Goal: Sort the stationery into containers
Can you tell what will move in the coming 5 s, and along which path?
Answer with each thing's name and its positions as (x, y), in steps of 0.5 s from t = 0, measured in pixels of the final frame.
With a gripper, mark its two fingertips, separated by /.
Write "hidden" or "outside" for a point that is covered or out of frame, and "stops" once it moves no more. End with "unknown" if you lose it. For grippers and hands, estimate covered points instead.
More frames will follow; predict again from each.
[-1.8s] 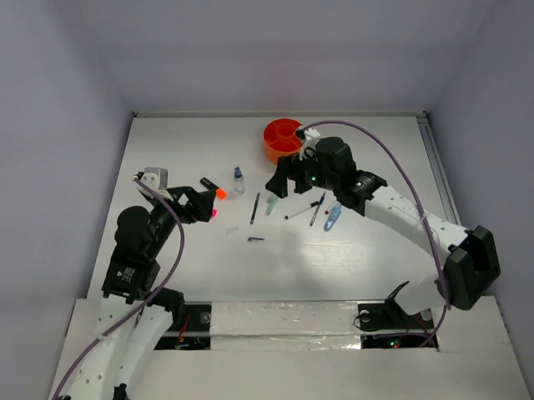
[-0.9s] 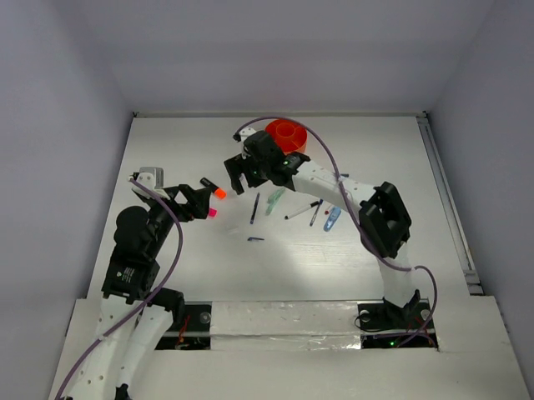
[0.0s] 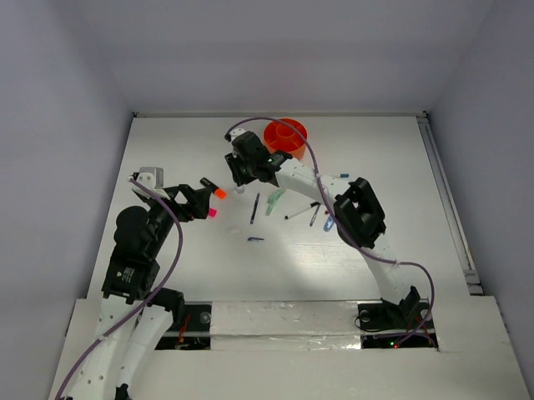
clear spray bottle with blue cap: (239, 180) hidden (288, 105) (284, 113) (283, 120) (284, 127) stops
orange-capped black highlighter: (213, 188) (213, 188) (213, 188) (213, 188) (213, 188) (213, 188) (213, 188) (213, 188) (213, 188) (215, 190) (223, 194)
robot's left gripper: (178, 186)/(209, 187) (178, 186)/(209, 187) (178, 186)/(209, 187) (179, 186)/(210, 187) (180, 187)/(210, 187) (180, 187)/(211, 187) (175, 186)/(206, 184) (151, 188)/(182, 177) stops
robot's right gripper: (236, 178)/(243, 174) (239, 173)/(247, 169) (274, 109)/(284, 107) (282, 107)/(292, 105) (282, 115)/(291, 112) (283, 122)/(292, 120) (275, 124)/(292, 119) (215, 164)/(232, 154) (202, 188)/(218, 175) (207, 190)/(215, 184) (223, 195)/(230, 189)

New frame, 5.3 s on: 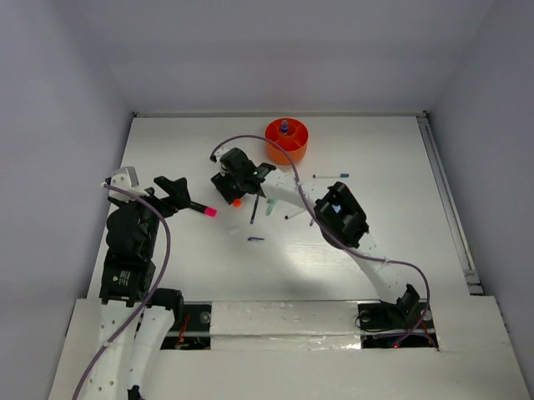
orange-capped black highlighter: (229, 195) (229, 193) (233, 183) (253, 133) (306, 109) (305, 121) (303, 127) (302, 132) (301, 136) hidden (300, 137)
robot's right gripper: (226, 197)/(238, 187) (218, 193)/(227, 186) (220, 188)/(224, 185) (247, 119)/(253, 118) (307, 97)/(311, 98) (304, 106)/(308, 108) (301, 113)/(305, 114) (300, 121)/(305, 122) (300, 113)/(311, 114) (241, 148)/(245, 147) (189, 210)/(203, 194)

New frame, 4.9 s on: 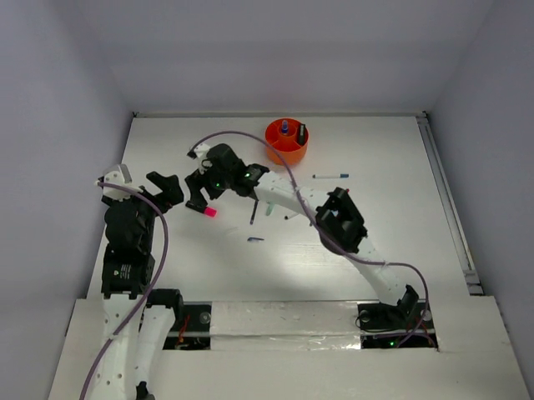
pink-capped black highlighter: (202, 208) (203, 212) (237, 199) (241, 197) (242, 193) (244, 181) (305, 97) (301, 116) (303, 122) (303, 129) (303, 133)
robot's left gripper: (145, 188)/(175, 175) (146, 188)/(176, 175) (147, 188)/(177, 176) (148, 188)/(178, 176) (148, 187)/(178, 176) (148, 187)/(178, 176) (155, 187)/(185, 177) (159, 186)/(189, 178) stops
robot's right gripper: (191, 202)/(206, 187) (202, 214)/(206, 209) (236, 202)/(241, 196) (226, 199)/(237, 186) (229, 193)/(233, 188) (231, 173)/(236, 168) (299, 76)/(305, 76) (300, 97)/(306, 97) (303, 104)/(308, 104) (302, 112)/(308, 113) (298, 120)/(311, 122)

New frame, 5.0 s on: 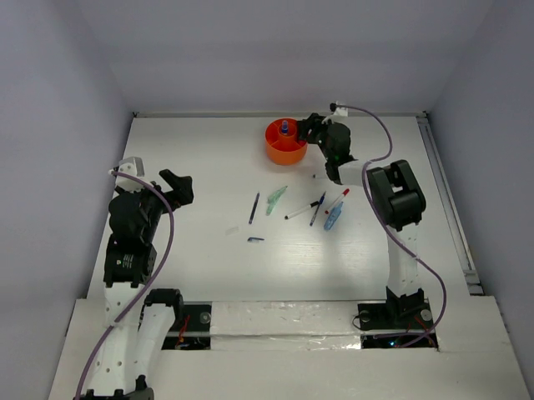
blue-capped white marker: (330, 176) (330, 176) (330, 176) (330, 176) (330, 174) (332, 170) (330, 169) (331, 152) (317, 122) (296, 120) (296, 126)
robot's left gripper: (160, 185)/(190, 177) (160, 184)/(190, 177) (164, 186)/(195, 182) stops
robot's right gripper: (298, 120)/(311, 122) (321, 111)/(321, 111) (335, 167)/(349, 172) (332, 172)/(345, 180) (335, 166)/(345, 171) (329, 162)/(336, 164) (330, 162)/(332, 162) (331, 157)/(333, 157) (322, 88)/(325, 88) (296, 105)/(299, 105) (299, 110)/(301, 111)

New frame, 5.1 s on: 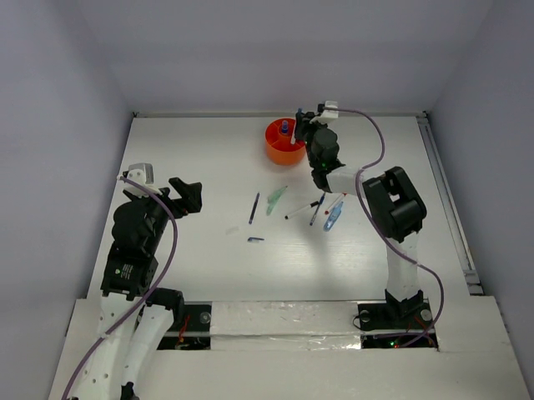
blue-capped white marker: (296, 127) (297, 137) (290, 150) stops
robot's right gripper: (299, 112)/(302, 113) (297, 120)/(303, 121) (291, 117)/(294, 116) (292, 185)/(301, 176) (293, 213)/(305, 200) (291, 210)/(306, 196) (289, 217)/(309, 209) (289, 212)/(311, 208) (294, 201)/(304, 199) (295, 197)/(303, 195) (299, 193)/(300, 193)

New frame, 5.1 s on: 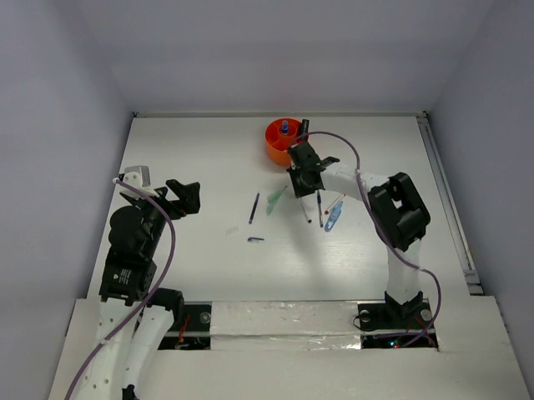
pink-capped black highlighter: (303, 133) (303, 133) (303, 133) (303, 133) (301, 130) (299, 127) stops
blue-capped white marker: (290, 150) (290, 150) (290, 150) (290, 150) (293, 148) (296, 145) stops
black-capped white marker: (303, 206) (308, 147) (305, 122) (297, 127) (299, 135) (301, 143) stops
red-capped white marker: (337, 201) (337, 201) (337, 201) (337, 201) (337, 201) (337, 201) (337, 201) (337, 201) (335, 199) (331, 187) (329, 172)
blue correction tape: (333, 216) (333, 216) (333, 216) (333, 216) (333, 216) (333, 216) (333, 216) (333, 216) (337, 218) (343, 220) (343, 220)
robot's right gripper: (300, 193)/(301, 193) (318, 105)/(318, 105) (312, 105)/(313, 105) (304, 114)/(304, 114) (300, 126)/(303, 127) (298, 117)/(316, 121) (344, 181)/(362, 187) (337, 190)/(352, 195) (338, 193)/(342, 194) (331, 188)/(333, 189) (326, 136)/(328, 137)

